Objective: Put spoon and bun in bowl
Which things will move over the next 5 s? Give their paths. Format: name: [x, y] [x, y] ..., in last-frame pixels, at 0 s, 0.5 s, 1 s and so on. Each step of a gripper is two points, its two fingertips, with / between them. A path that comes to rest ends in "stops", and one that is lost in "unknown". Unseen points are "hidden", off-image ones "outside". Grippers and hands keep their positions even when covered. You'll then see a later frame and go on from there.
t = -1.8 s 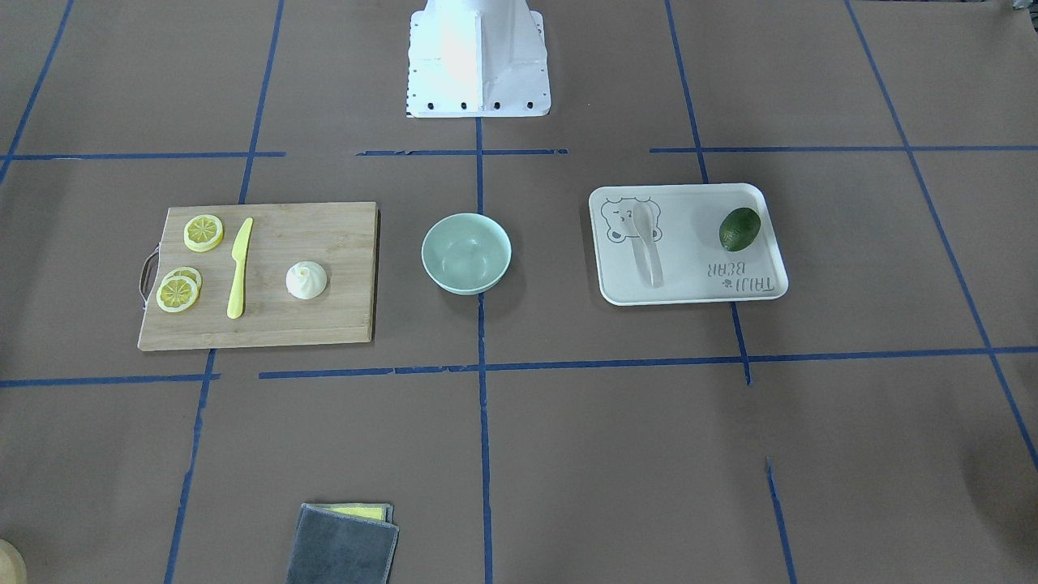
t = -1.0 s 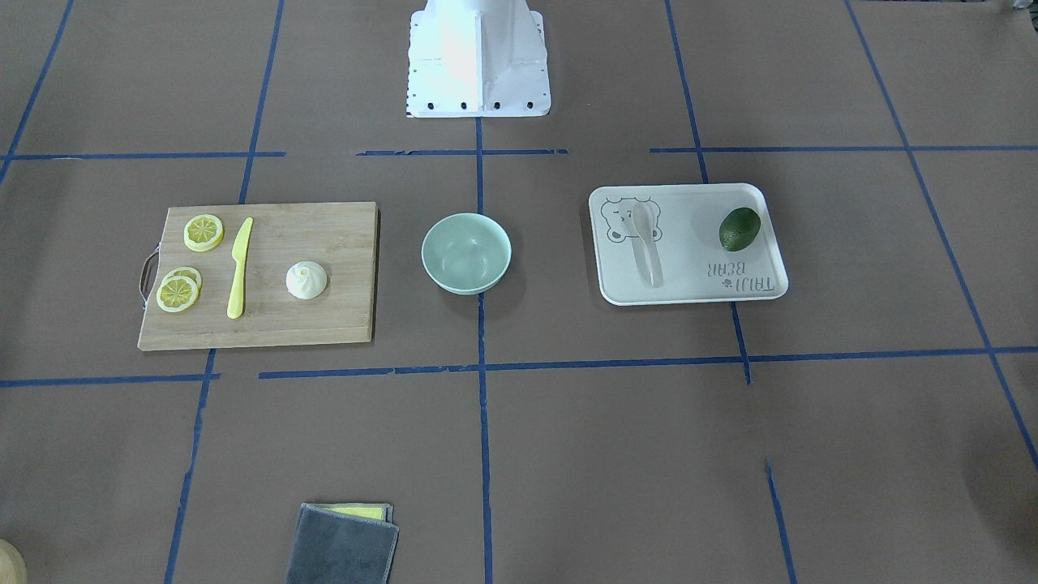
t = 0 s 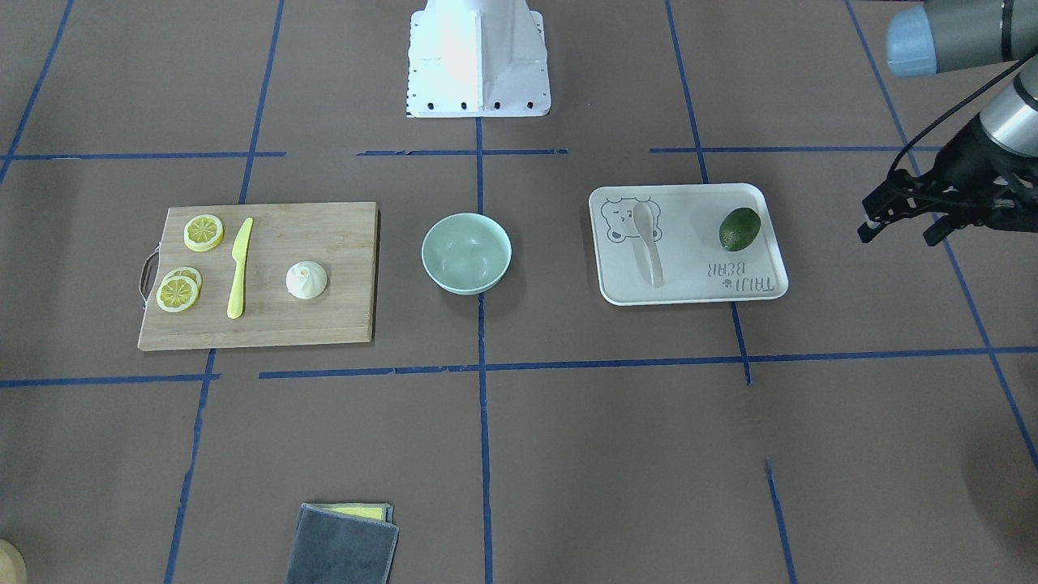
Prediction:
white plastic spoon: [647, 240] [647, 240] [647, 240] [647, 240] [647, 240] [647, 240] [647, 240] [649, 237] [651, 232] [624, 236] [587, 243]
robot's left gripper: [927, 241]/[865, 238] [796, 239]/[740, 241] [704, 242]/[651, 247] [685, 251]/[635, 257] [675, 253]/[629, 259] [671, 256]/[632, 261] [661, 258]/[640, 260] [653, 256]/[644, 257] [664, 251]/[654, 252] [690, 260]/[679, 262] [621, 266]/[611, 269]
robot's right gripper: outside outside outside outside [23, 226]/outside [96, 216]/[28, 220] [132, 213]/[64, 216] [140, 211]/[72, 214] [196, 227]/[130, 228] [234, 247]/[169, 248] [277, 265]/[216, 266]

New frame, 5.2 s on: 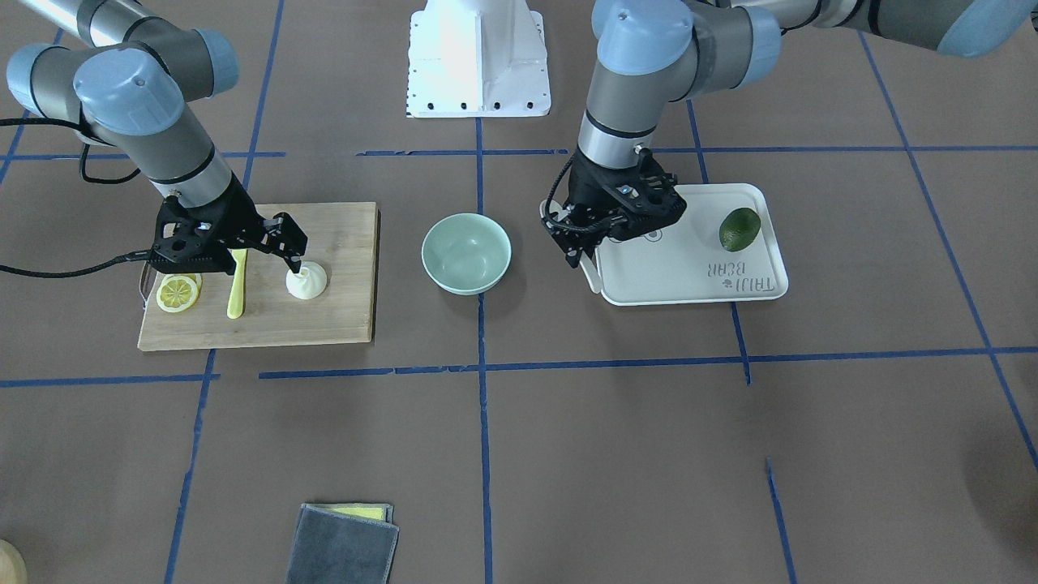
white plastic spoon: [571, 247] [536, 250] [501, 252] [474, 257] [469, 264] [465, 271] stops
round white bun: [305, 279] [307, 280] [310, 280] [312, 281] [313, 281] [314, 282] [357, 272] [411, 259] [464, 246] stops
robot's left gripper: [582, 262]/[573, 265] [531, 256]/[521, 260] [505, 260]/[496, 263] [482, 275]/[473, 278] [471, 273]/[462, 276] [487, 267]/[460, 275] [562, 244]/[504, 255] [656, 248]/[593, 255] [719, 259]/[652, 265] [781, 269]/[711, 273] [810, 273]/[738, 275]
robot's right gripper: [297, 273]/[236, 275] [327, 286]/[269, 287] [333, 286]/[284, 288] [319, 285]/[311, 285] [317, 283]/[309, 283] [320, 288]/[313, 288] [356, 285]/[349, 286] [427, 271]/[420, 271] [467, 251]/[461, 251] [498, 240]/[449, 246] [501, 239]/[442, 246]

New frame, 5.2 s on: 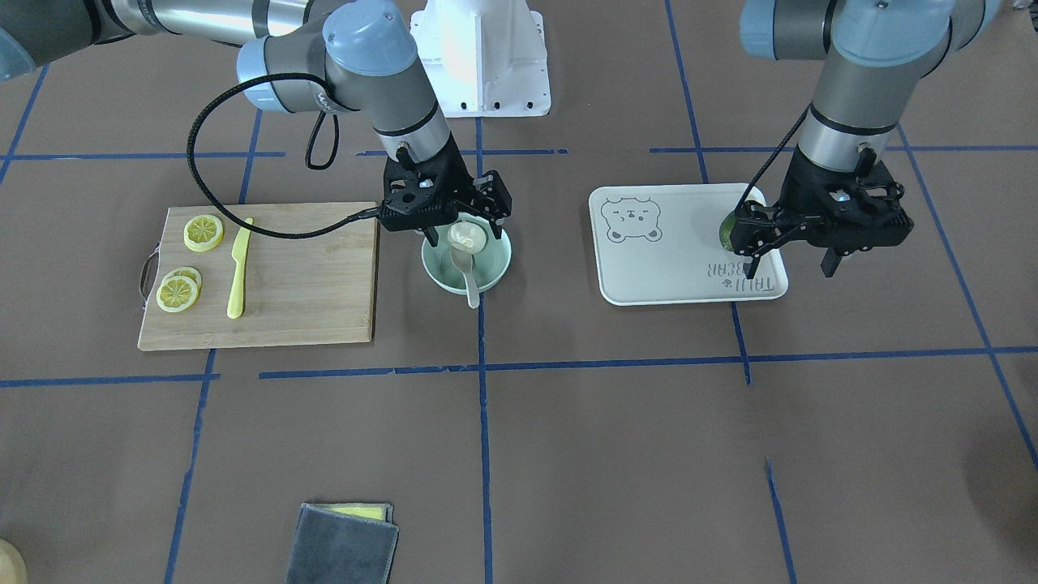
robot's left gripper: [824, 274]/[752, 275] [924, 266]/[849, 262] outside/[980, 248] outside outside outside outside outside outside stops
robot's right gripper: [499, 241]/[440, 248] [466, 249]/[403, 254] [356, 258]/[286, 266] [158, 279]/[80, 293] outside outside outside outside outside stops

